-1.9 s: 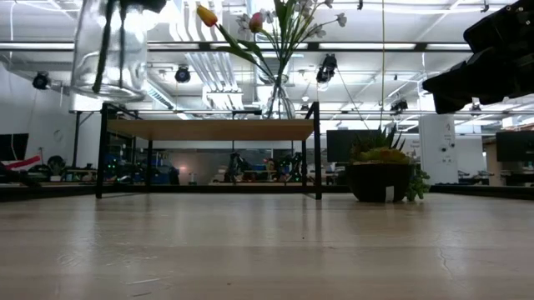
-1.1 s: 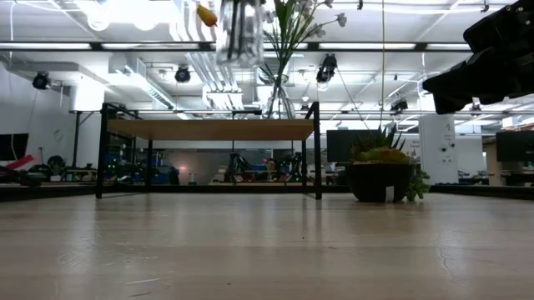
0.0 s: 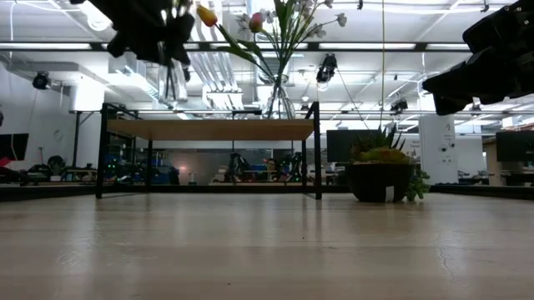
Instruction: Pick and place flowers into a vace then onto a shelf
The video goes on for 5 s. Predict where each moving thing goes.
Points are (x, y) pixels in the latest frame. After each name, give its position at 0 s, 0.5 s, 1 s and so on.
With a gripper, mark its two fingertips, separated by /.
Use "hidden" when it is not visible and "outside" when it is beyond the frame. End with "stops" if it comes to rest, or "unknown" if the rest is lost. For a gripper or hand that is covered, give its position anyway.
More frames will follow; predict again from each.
glass vase with blue and purple flowers: (171, 42) (180, 52) (177, 58) stops
robot's left gripper: (174, 58)/(185, 55) (181, 77)/(193, 76) (177, 89)/(189, 88) (175, 90)/(190, 89) (167, 81)/(185, 79) (163, 75)/(181, 71) (146, 54)/(160, 43) (161, 6)/outside outside (144, 25)/(144, 25) (129, 43)/(129, 43)
robot's right gripper: (425, 86)/(424, 86) (425, 86)/(424, 86) (425, 86)/(424, 86) (425, 86)/(424, 86) (425, 86)/(424, 86) (425, 87)/(425, 87) (425, 84)/(424, 84) (425, 84)/(424, 84) (424, 84)/(424, 84) (418, 66)/(417, 66) (414, 57)/(414, 57)

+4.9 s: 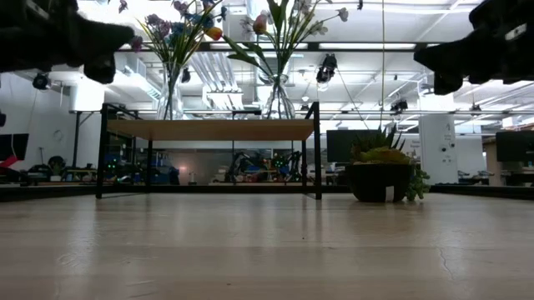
robot's left gripper: (133, 38)/(133, 38) (125, 58)/(125, 58) (125, 61)/(125, 61) (126, 65)/(126, 65) (128, 72)/(128, 72) stops
robot's right gripper: (417, 55)/(417, 55) (418, 73)/(418, 73) (423, 75)/(422, 75) stops

